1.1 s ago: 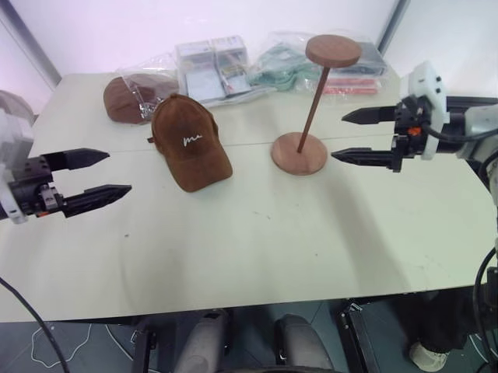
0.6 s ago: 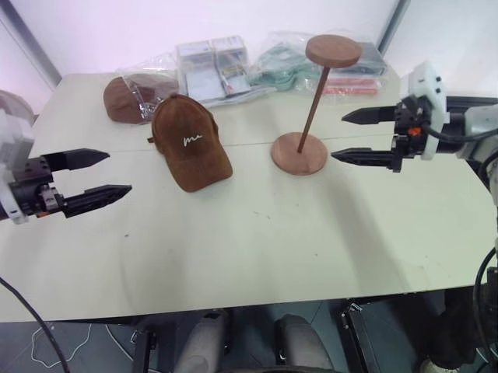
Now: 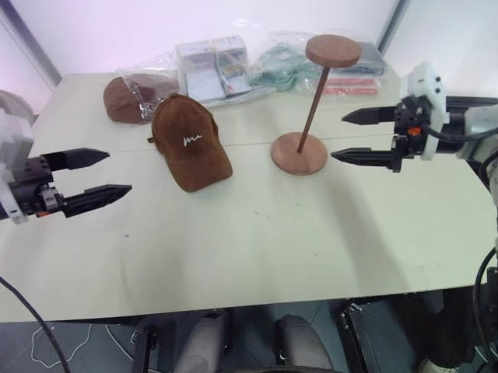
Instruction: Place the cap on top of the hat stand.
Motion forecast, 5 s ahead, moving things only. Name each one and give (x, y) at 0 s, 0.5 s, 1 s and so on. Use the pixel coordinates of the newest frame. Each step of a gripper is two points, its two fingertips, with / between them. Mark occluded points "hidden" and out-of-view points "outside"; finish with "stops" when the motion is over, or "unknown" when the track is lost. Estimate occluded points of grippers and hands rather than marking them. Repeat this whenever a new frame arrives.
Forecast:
brown baseball cap with white lettering: (191, 143) (193, 142) (193, 142) (193, 142) (197, 142) (201, 142) (203, 140) (201, 127) (196, 69) (261, 6) (334, 18)
left gripper: (110, 155)/(132, 187) (134, 155)/(159, 192) (167, 162)/(188, 196) (191, 173)/(207, 204) (196, 166)/(211, 194) (198, 159)/(213, 186) (199, 162)/(209, 179) (196, 157)/(200, 164) (189, 106)/(194, 113) (247, 42)/(251, 51) (313, 63)/(316, 71)
right gripper: (342, 119)/(331, 155) (342, 132)/(331, 166) (336, 142)/(324, 175) (331, 150)/(316, 183) (330, 146)/(315, 180) (331, 141)/(317, 176) (332, 141)/(317, 176) (335, 142)/(320, 176) (354, 131)/(336, 162) (408, 98)/(384, 122) (438, 105)/(411, 121)

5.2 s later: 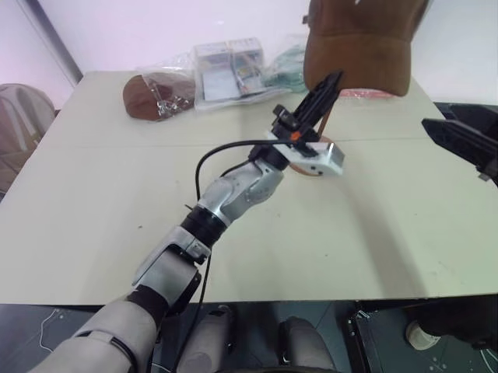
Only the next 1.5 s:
brown baseball cap with white lettering: (363, 23) (347, 70) (341, 97) (340, 94)
left gripper: (340, 72)/(342, 78) (328, 118)/(329, 126) (323, 150)/(330, 168) (317, 151)/(335, 184)
right gripper: (450, 108)/(422, 121) (444, 112)/(418, 127) (437, 115)/(411, 131) (429, 117)/(404, 134)

